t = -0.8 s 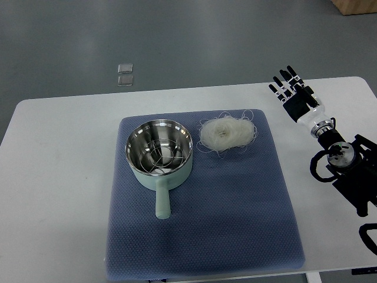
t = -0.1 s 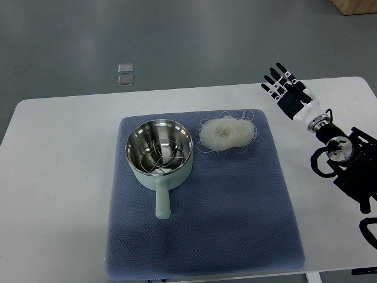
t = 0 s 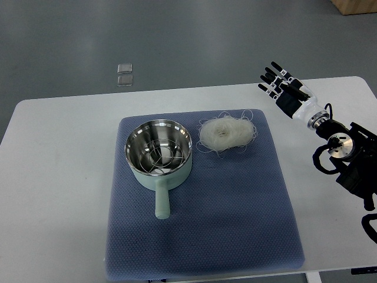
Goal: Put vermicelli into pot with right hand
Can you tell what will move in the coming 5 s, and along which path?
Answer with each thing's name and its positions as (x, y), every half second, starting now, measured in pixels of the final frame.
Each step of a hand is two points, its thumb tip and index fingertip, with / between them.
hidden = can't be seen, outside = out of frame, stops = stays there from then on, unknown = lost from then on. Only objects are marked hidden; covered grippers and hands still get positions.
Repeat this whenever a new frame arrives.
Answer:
white vermicelli bundle: (227, 133) (227, 133) (227, 133) (227, 133) (227, 134) (229, 134) (218, 116) (196, 84) (171, 84) (140, 133) (150, 146)
right robot hand: (297, 82)/(273, 62) (289, 92)/(261, 68) (277, 104)/(246, 77) (254, 126)/(226, 98) (240, 143)/(214, 115) (236, 146)/(218, 121) (223, 125)/(208, 99) (202, 94)/(185, 64) (177, 94)/(159, 62) (146, 141)/(127, 112) (161, 154)/(133, 128)

